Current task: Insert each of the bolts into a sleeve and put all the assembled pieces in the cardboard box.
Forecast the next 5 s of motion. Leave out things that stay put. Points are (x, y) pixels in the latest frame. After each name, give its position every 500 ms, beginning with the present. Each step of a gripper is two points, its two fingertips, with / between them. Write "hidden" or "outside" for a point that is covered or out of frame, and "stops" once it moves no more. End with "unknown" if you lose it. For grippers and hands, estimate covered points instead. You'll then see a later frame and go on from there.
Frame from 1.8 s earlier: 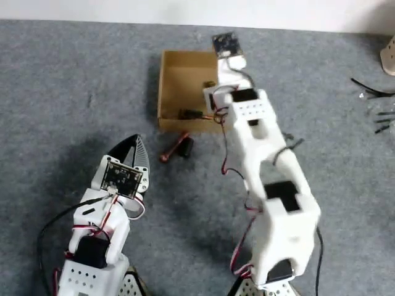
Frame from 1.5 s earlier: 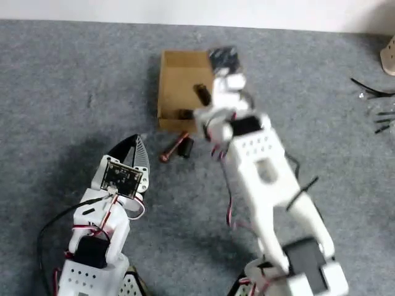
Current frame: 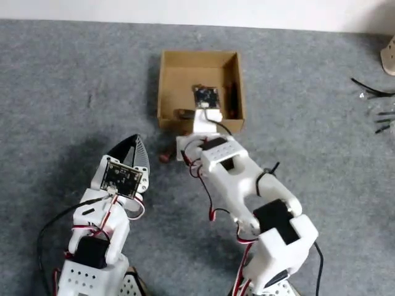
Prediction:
left gripper: (136, 135)/(139, 136) (136, 135)/(139, 136) (136, 135)/(139, 136) (136, 135)/(139, 136) (136, 135)/(139, 136) (127, 134)/(131, 134) (127, 132)/(134, 133) (151, 137)/(160, 142) (165, 144)/(177, 152) (167, 147)/(175, 153) (163, 151)/(168, 157)
right gripper: (186, 150)/(204, 142) (192, 149)/(210, 142) (192, 153)/(208, 146) (191, 154)/(204, 148) (191, 154)/(203, 148) (199, 154)/(210, 148) (208, 155)/(220, 152) (221, 152)/(233, 151) (227, 150)/(240, 149) (227, 150)/(240, 149) (226, 146)/(240, 145)

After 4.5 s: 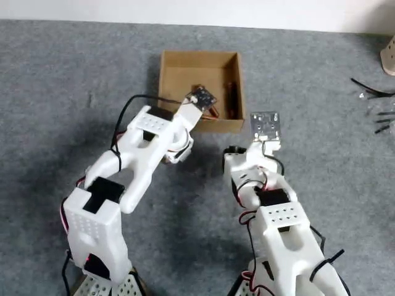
copper bolt: (173, 149) hidden (146, 183) (144, 198) (143, 202) (143, 202) (143, 202) (143, 201) (143, 194) (141, 177) (141, 167)
left gripper: (167, 147)/(175, 153) (163, 151)/(168, 157) (137, 179)/(138, 187) (132, 189)/(136, 195) (123, 181)/(139, 185) (122, 186)/(125, 207) (130, 193)/(130, 213) (132, 196)/(132, 210) (133, 192)/(132, 201) (132, 174)/(132, 185) (131, 164)/(134, 174)

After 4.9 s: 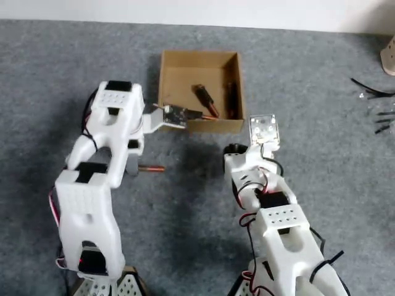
copper bolt: (141, 168) (142, 163) (144, 157) (148, 144) (148, 145) (147, 145) (147, 146) (137, 143) (127, 140) (119, 139) (140, 125)
black sleeve: (234, 150) (234, 150) (234, 150) (234, 150) (234, 150) (233, 150) (233, 149) (232, 149) (230, 149) (226, 145) (212, 152)
left gripper: (131, 163)/(132, 175) (129, 170)/(139, 171) (128, 173)/(146, 165) (134, 161)/(150, 150) (137, 157)/(151, 148) (139, 154)/(152, 146) (142, 150)/(152, 144) (133, 147)/(143, 143) (123, 144)/(133, 141) (118, 144)/(128, 142) (137, 127)/(150, 125)
right gripper: (227, 148)/(241, 146) (227, 148)/(241, 146) (227, 148)/(241, 146) (227, 148)/(241, 146) (227, 148)/(240, 145) (226, 147)/(240, 145) (226, 147)/(239, 144) (224, 146)/(238, 142) (223, 145)/(236, 141) (219, 140)/(232, 137) (205, 148)/(219, 143)

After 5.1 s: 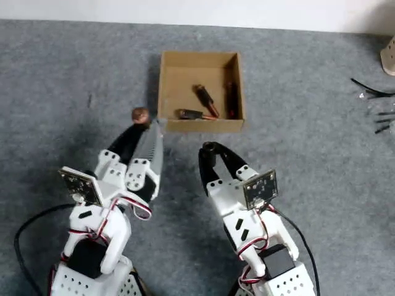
copper bolt: (146, 122) (162, 131) (175, 141) (183, 148) (188, 158) (194, 164) (201, 163) (208, 163) (219, 146) (230, 115) (229, 85)
black sleeve: (209, 154) (197, 164) (197, 165) (197, 165) (195, 168) (197, 168) (202, 165) (208, 162) (218, 145) (229, 116) (228, 84)
left gripper: (143, 123)/(156, 121) (158, 129)/(170, 126) (170, 137)/(180, 135) (177, 142)/(188, 139) (182, 152)/(193, 152) (175, 156)/(186, 158) (150, 151)/(159, 154) (126, 146)/(132, 150) (110, 147)/(115, 150) (103, 149)/(108, 151) (103, 147)/(107, 150)
right gripper: (202, 150)/(215, 144) (188, 160)/(202, 154) (187, 162)/(201, 155) (187, 162)/(199, 154) (187, 163)/(200, 156) (189, 163)/(202, 157) (194, 160)/(208, 153) (200, 157)/(214, 150) (209, 140)/(224, 135) (220, 112)/(235, 108) (222, 83)/(236, 80)

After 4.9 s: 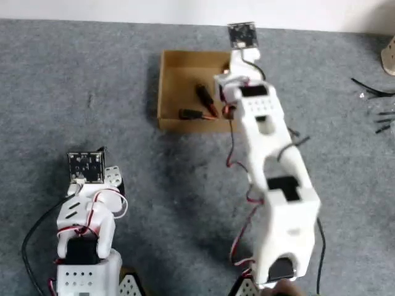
copper bolt: (231, 81) (221, 98) (211, 104) stops
black sleeve: (231, 81) (219, 95) (209, 100) stops
copper bolt with black sleeve: (206, 100) (206, 100) (199, 105) stops
left gripper: (103, 147)/(107, 150) (103, 147)/(107, 150) (103, 147)/(107, 150) (103, 147)/(107, 150) (103, 147)/(107, 150) (104, 147)/(108, 150) (106, 147)/(110, 150) (108, 147)/(112, 149) (121, 150)/(125, 152) (107, 191)/(112, 192) (101, 201)/(106, 202)
right gripper: (224, 81)/(238, 78) (214, 92)/(230, 90) (222, 74)/(243, 72) (224, 66)/(246, 64) (231, 67)/(254, 65) (239, 82)/(263, 81) (247, 116)/(272, 115) (254, 149)/(282, 150) (256, 167)/(283, 168) (254, 199)/(272, 200) (253, 207)/(270, 208)

